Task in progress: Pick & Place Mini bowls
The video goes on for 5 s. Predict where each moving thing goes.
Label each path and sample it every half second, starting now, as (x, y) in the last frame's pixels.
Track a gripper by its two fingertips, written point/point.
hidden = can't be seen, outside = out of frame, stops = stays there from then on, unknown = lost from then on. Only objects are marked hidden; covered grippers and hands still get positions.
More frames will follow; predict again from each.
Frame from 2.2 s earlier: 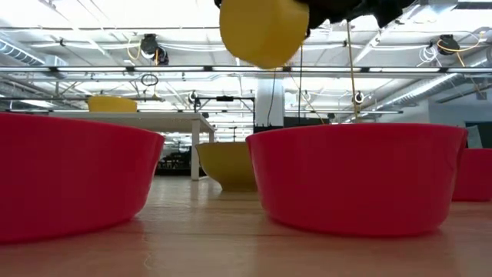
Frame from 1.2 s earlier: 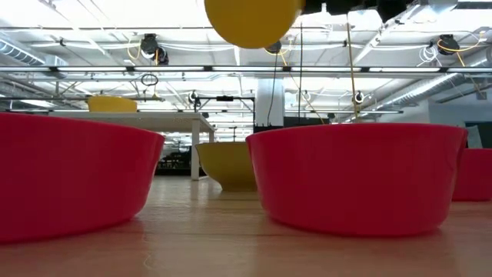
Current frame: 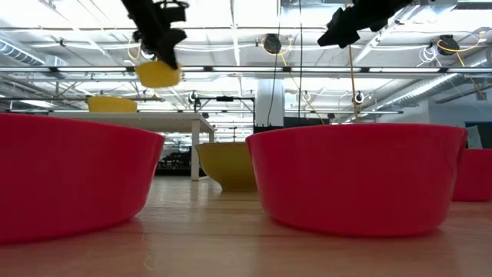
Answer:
yellow flat-bottomed bowl: (158, 73) (152, 105) (163, 105) (162, 105) (161, 105) (160, 105) (145, 72) (109, 84) (109, 90) (110, 97) (110, 101)
robot's left gripper: (177, 69)/(178, 69) (145, 87)/(146, 88) (160, 88)/(162, 88) (168, 89)/(174, 86) (167, 110)/(173, 112) (170, 111)/(171, 111) (158, 74)/(158, 74) (125, 87)/(125, 87) (127, 90)/(128, 91) (129, 97)/(129, 97) (124, 93)/(130, 96)
robot's right gripper: (335, 23)/(326, 33) (335, 23)/(325, 32) (335, 23)/(325, 32) (335, 24)/(326, 32) (335, 24)/(326, 33) (335, 24)/(326, 33) (335, 24)/(326, 33) (337, 31)/(327, 40) (339, 46)/(330, 54) (340, 50)/(330, 57) (329, 44)/(323, 51)

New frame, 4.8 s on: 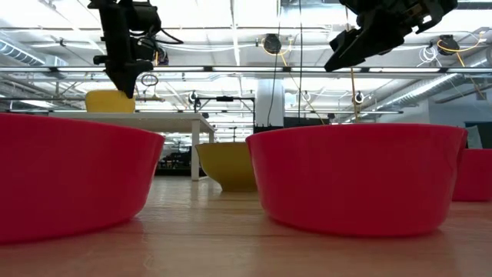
olive-yellow rounded bowl: hidden hidden hidden hidden hidden (286, 53) (274, 34) (258, 17) (246, 33) (223, 62) (187, 78)
robot's left gripper: (126, 96)/(131, 98) (131, 87)/(139, 88) (194, 48)/(198, 38) (205, 30)/(206, 16) (207, 19)/(206, 4) (210, 16)/(203, 4) (243, 14)/(229, 3) outside outside (221, 67)/(221, 67) (182, 89)/(182, 89)
robot's right gripper: (339, 48)/(329, 55) (335, 54)/(330, 62) (357, 104)/(352, 111) (346, 139)/(343, 138) (347, 151)/(346, 151) (305, 54)/(305, 54) outside outside outside/(276, 1) (321, 8)/(309, 20) (314, 36)/(303, 46)

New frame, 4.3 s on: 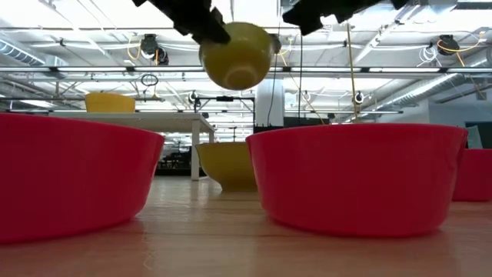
olive-yellow rounded bowl: (237, 55) (201, 71) (166, 87) (137, 100) stops
olive-yellow rounded bowl: (239, 165) (239, 165) (239, 165) (239, 165) (239, 165) (239, 165) (239, 165) (239, 165) (232, 163) (230, 158) (225, 128)
robot's left gripper: (229, 40)/(228, 39) (199, 83)/(199, 83) (158, 101)/(158, 101) (148, 103)/(150, 103) (149, 99)/(154, 100) (188, 66)/(193, 56) (208, 63)/(199, 51) (209, 108)/(198, 102) (209, 156)/(192, 159) (213, 164)/(205, 168) (232, 126)/(231, 127)
robot's right gripper: (308, 0)/(296, 11) (319, 29)/(307, 39) (312, 41)/(301, 50) (311, 40)/(300, 49) (313, 34)/(302, 44) (350, 11)/(339, 19) (379, 12)/(368, 23) (387, 25)/(376, 37) (388, 33)/(377, 43) (377, 41)/(370, 53) (373, 48)/(369, 58)

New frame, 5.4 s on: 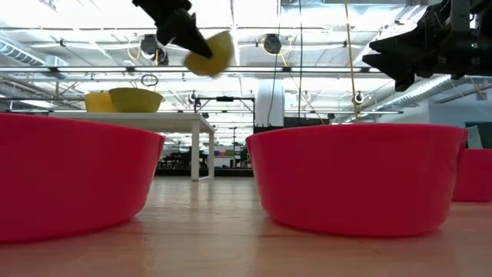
olive-yellow rounded bowl: (209, 54) (168, 71) (137, 83) (138, 92) (144, 95) stops
robot's left gripper: (214, 54)/(215, 55) (166, 71)/(166, 71) (146, 83)/(146, 83) (141, 86)/(142, 87) (161, 74)/(163, 74) (185, 33)/(187, 28) (68, 18)/(70, 7) outside outside outside outside

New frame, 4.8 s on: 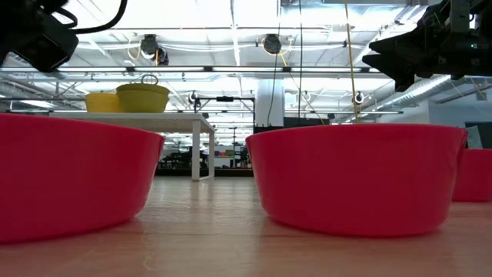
olive-yellow rounded bowl: hidden hidden hidden hidden (202, 47) (169, 65) (142, 81) (141, 87) (141, 91) (143, 88) (144, 86)
robot's left gripper: outside outside outside (69, 120)/(69, 119) (207, 38)/(207, 38) (186, 63)/(186, 63) (148, 80)/(149, 80) (147, 82)/(147, 82) (145, 91)/(145, 91) (148, 85)/(152, 88) (163, 53)/(169, 59)

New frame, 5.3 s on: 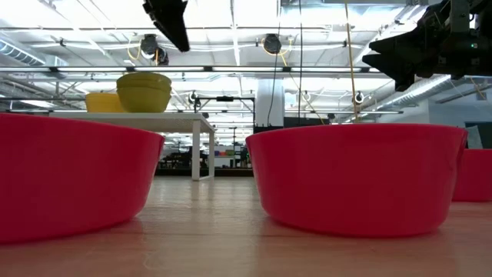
red flat-bottomed bowl: (42, 177) (42, 177) (61, 165) (79, 152) (122, 125) (230, 63) (212, 87) (199, 99) (189, 109) stops
robot's left gripper: (184, 52)/(188, 52) (156, 84)/(160, 57) (101, 153)/(99, 129) (85, 185)/(77, 176) (160, 152)/(160, 152) (234, 71)/(234, 71) (203, 90)/(203, 90) (186, 106)/(186, 106) (183, 107)/(183, 107) (193, 97)/(198, 98) (234, 68)/(235, 63)

